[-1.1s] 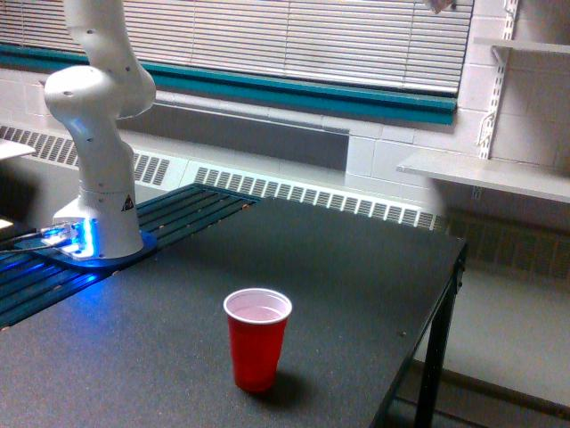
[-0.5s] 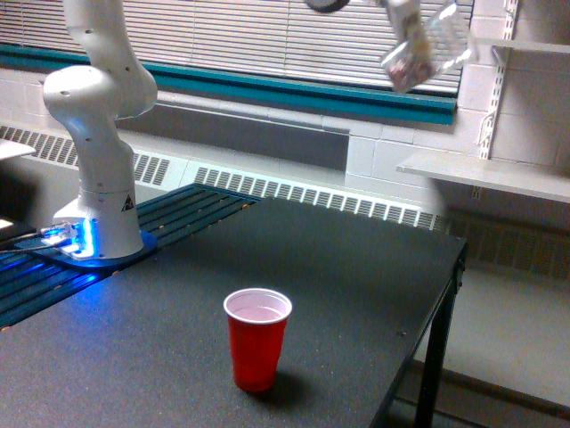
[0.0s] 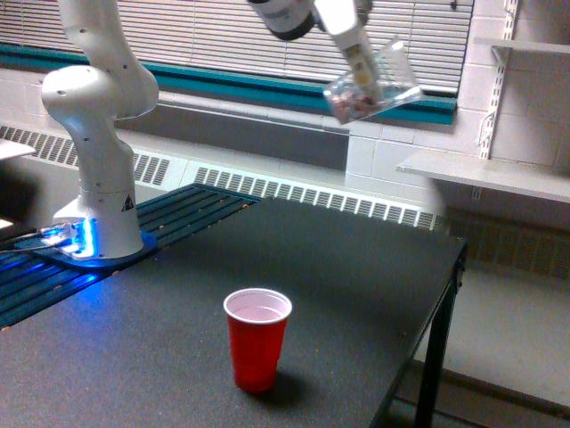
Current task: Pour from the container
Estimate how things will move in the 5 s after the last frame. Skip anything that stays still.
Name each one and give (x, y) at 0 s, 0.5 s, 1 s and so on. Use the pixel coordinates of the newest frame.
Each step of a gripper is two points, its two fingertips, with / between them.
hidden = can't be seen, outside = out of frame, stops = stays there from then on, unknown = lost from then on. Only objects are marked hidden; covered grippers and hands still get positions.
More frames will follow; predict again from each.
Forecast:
clear plastic container: (373, 84) (317, 106) (269, 139) (225, 173) (210, 199) (202, 225) (200, 241) (204, 245) (207, 241) (208, 236) (207, 230)
red and white candies: (354, 104) (297, 125) (249, 156) (206, 187) (194, 212) (189, 235) (188, 250) (192, 253) (194, 248) (195, 243) (193, 236)
gripper: (368, 98)/(369, 99) (309, 116)/(311, 118) (265, 151)/(268, 153) (220, 185)/(224, 186) (196, 211)/(200, 212) (192, 238)/(196, 238) (197, 247)/(200, 248) (203, 252)/(206, 252) (204, 245)/(206, 246) (206, 240)/(207, 241) (205, 234)/(206, 235)

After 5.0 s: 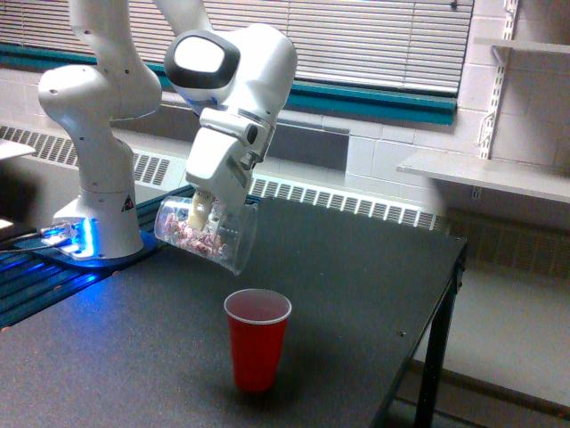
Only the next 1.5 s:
clear plastic container: (207, 230) (208, 224) (210, 219) (212, 213)
red plastic cup: (256, 338) (264, 339) (272, 340) (280, 342)
gripper: (205, 234)/(206, 235) (203, 229)/(204, 230) (208, 225)/(209, 226) (209, 216)/(210, 218)

